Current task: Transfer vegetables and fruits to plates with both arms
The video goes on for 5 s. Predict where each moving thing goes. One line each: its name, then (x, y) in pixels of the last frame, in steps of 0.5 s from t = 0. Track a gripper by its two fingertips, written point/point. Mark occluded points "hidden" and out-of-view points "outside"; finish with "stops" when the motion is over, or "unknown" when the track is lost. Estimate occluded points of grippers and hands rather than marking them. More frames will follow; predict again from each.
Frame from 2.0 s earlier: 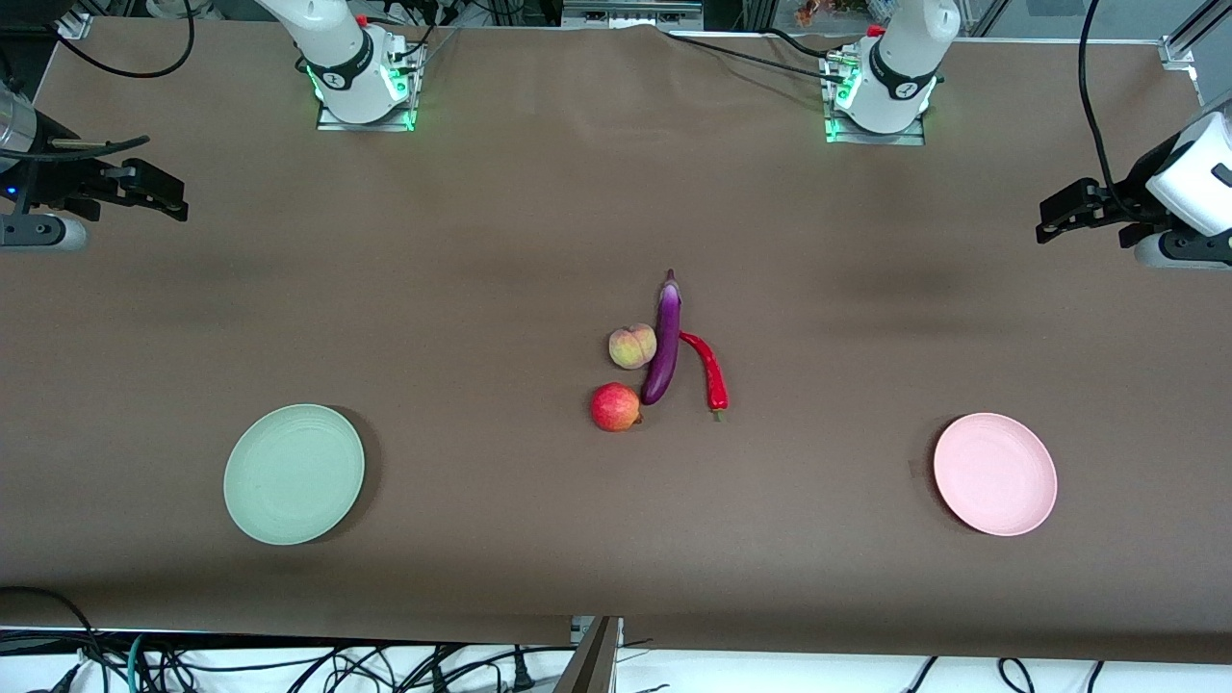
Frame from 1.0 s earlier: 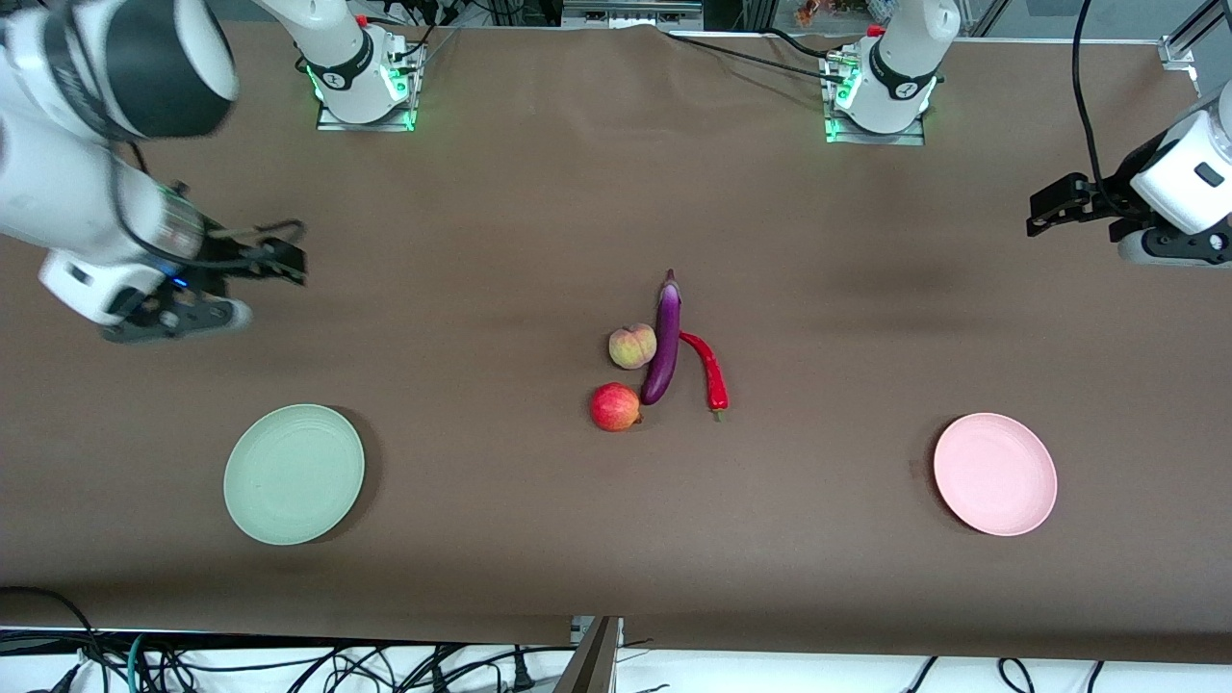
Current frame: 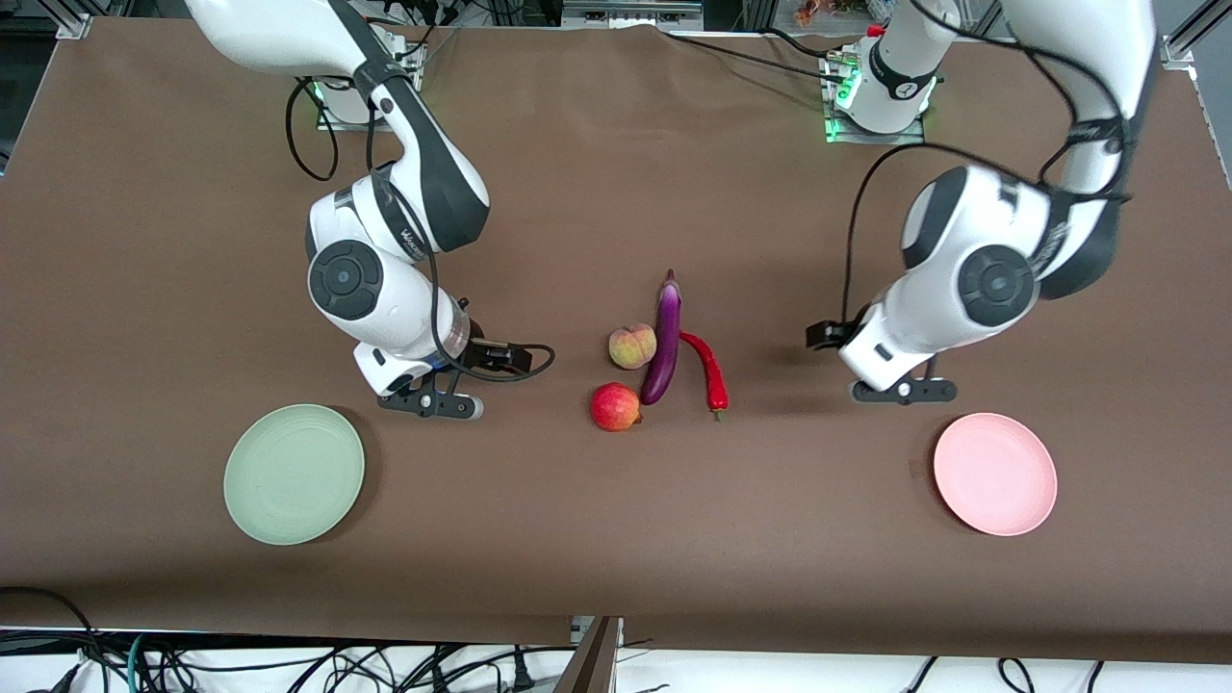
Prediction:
yellow-pink peach: (631, 346) (631, 346) (631, 346) (631, 346) (631, 346) (631, 346) (631, 346) (631, 346) (607, 360) (521, 387) (414, 417)
red chili pepper: (710, 372) (710, 372) (710, 372) (723, 374) (815, 389) (944, 409) (1016, 438) (1017, 463) (1014, 471) stops
robot's left gripper: (818, 343)/(877, 343) (735, 379)/(786, 370) (700, 377)/(748, 367) (713, 378)/(732, 374) (820, 397)/(834, 394) (985, 413)/(1001, 413) (1008, 458)/(1023, 462) (1022, 481)/(1038, 485) (1013, 480)/(1067, 493) (946, 414)/(1007, 435) (763, 361)/(818, 376)
robot's right gripper: (460, 365)/(517, 372) (470, 369)/(526, 376) (488, 365)/(543, 370) (526, 354)/(580, 361) (565, 341)/(616, 350) (598, 330)/(647, 341) (608, 330)/(656, 341) (616, 330)/(654, 338) (594, 346)/(633, 356) (471, 379)/(516, 386) (290, 425)/(334, 420)

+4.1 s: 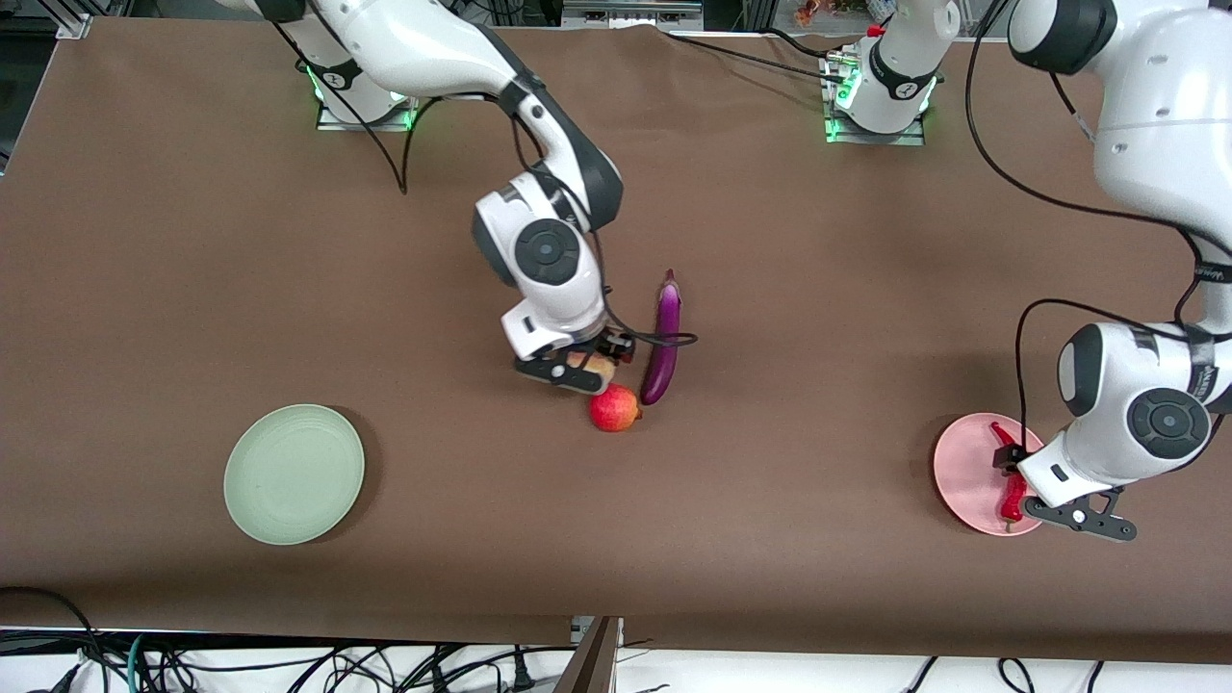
yellow-pink peach: (597, 366) (490, 396) (382, 426) (275, 457) (252, 462) (261, 463) stops
purple eggplant: (664, 341) (664, 341) (664, 341) (664, 341) (673, 344) (739, 368) (885, 426) (943, 438) (994, 449) stops
robot's left gripper: (1007, 469)/(1069, 485) (901, 397)/(959, 419) (717, 346)/(772, 359) (647, 328)/(695, 340) (649, 318)/(680, 328) (718, 342)/(738, 345) (891, 407)/(913, 405) (997, 415)/(1018, 416) (980, 424)/(1000, 425) (976, 430)/(1001, 432) (981, 430)/(1040, 434)
robot's right gripper: (570, 350)/(611, 361) (418, 397)/(463, 401) (262, 433)/(306, 426) (248, 446)/(291, 437) (230, 451)/(272, 440) (227, 456)/(281, 441) (308, 458)/(364, 442) (478, 425)/(534, 425) (566, 406)/(619, 410) (584, 409)/(635, 412) (586, 415)/(635, 417)

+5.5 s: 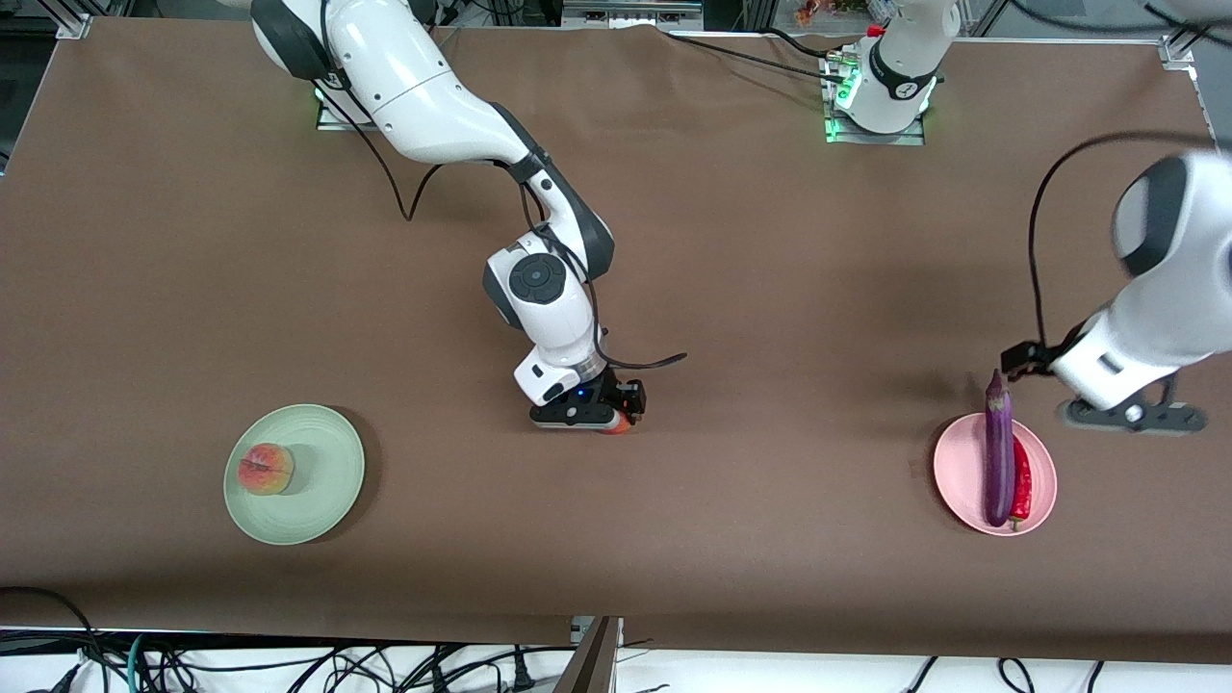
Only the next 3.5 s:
red pomegranate: (614, 406) (492, 435) (356, 454) (315, 456) stops
robot's left gripper: (1012, 376)/(1085, 381) (1086, 301)/(1173, 299) (1062, 263)/(1142, 260) (1034, 244)/(1112, 242) stops
robot's right gripper: (589, 420)/(631, 422) (487, 450)/(532, 451) (303, 474)/(349, 462) (298, 471)/(341, 456) (295, 481)/(341, 466) (248, 460)/(308, 439) (171, 380)/(243, 360) (149, 268)/(224, 259)

